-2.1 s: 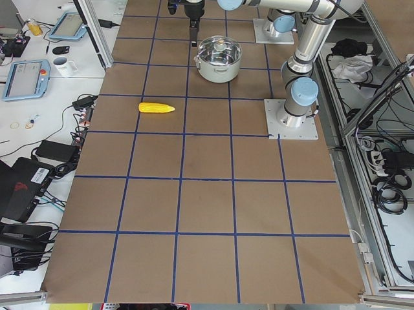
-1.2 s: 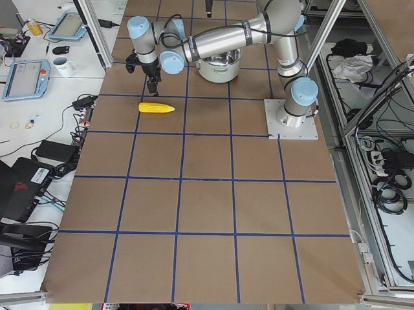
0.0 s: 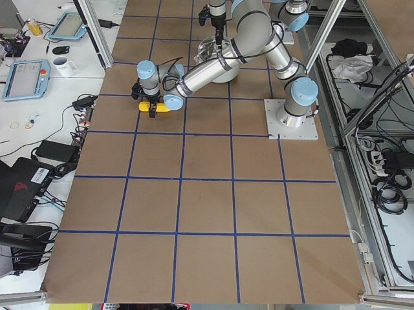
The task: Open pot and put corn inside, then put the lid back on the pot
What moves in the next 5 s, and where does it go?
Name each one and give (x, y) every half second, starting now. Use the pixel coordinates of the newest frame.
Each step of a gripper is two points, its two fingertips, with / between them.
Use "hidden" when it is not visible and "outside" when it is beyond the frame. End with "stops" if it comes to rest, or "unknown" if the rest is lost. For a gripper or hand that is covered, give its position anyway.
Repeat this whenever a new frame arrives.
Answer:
yellow corn cob: (156, 108) (158, 104) (161, 96) (165, 76) (178, 59) (199, 45) (212, 39) (218, 39) (221, 41) (220, 47) (220, 58)
glass pot lid: (219, 50) (219, 48) (218, 43) (216, 31) hidden hidden hidden hidden hidden hidden hidden
left gripper: (152, 118)/(153, 107) (155, 115)/(156, 105) (159, 107)/(159, 98) (163, 87)/(164, 78) (178, 70)/(177, 61) (200, 55)/(198, 47) (214, 49)/(211, 41) (221, 49)/(217, 41) (224, 51)/(220, 43) (224, 53)/(219, 44) (224, 55)/(218, 44)
right gripper: (219, 48)/(219, 41) (219, 45)/(219, 40) (218, 40)/(218, 35) (216, 27)/(216, 23) outside outside outside outside outside outside outside

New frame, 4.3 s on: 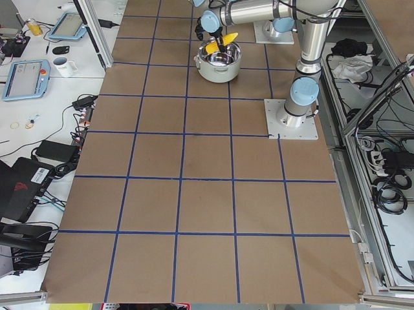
yellow corn cob: (221, 43) (220, 54) (220, 62) stops
glass pot lid: hidden hidden hidden hidden hidden (214, 28) (218, 38) (220, 46) (221, 49) stops
left gripper: (224, 52)/(220, 45) (224, 54)/(219, 44) (223, 55)/(218, 44) (215, 47)/(212, 39) (200, 46)/(199, 39) (184, 46)/(184, 41) stops
right gripper: outside outside outside outside outside (214, 25)/(214, 20) (217, 35)/(217, 31) (220, 43)/(220, 38) (220, 46)/(220, 41) stops

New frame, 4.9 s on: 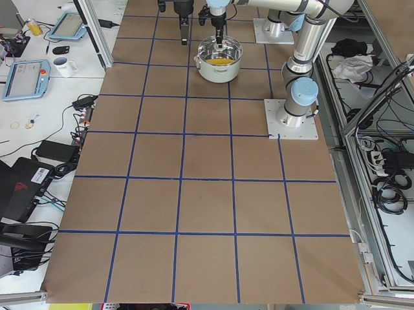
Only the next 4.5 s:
right gripper: (219, 48)/(219, 43) (219, 48)/(219, 43) (215, 39)/(215, 34) (210, 28)/(210, 23) (206, 17)/(206, 12) outside outside outside outside outside

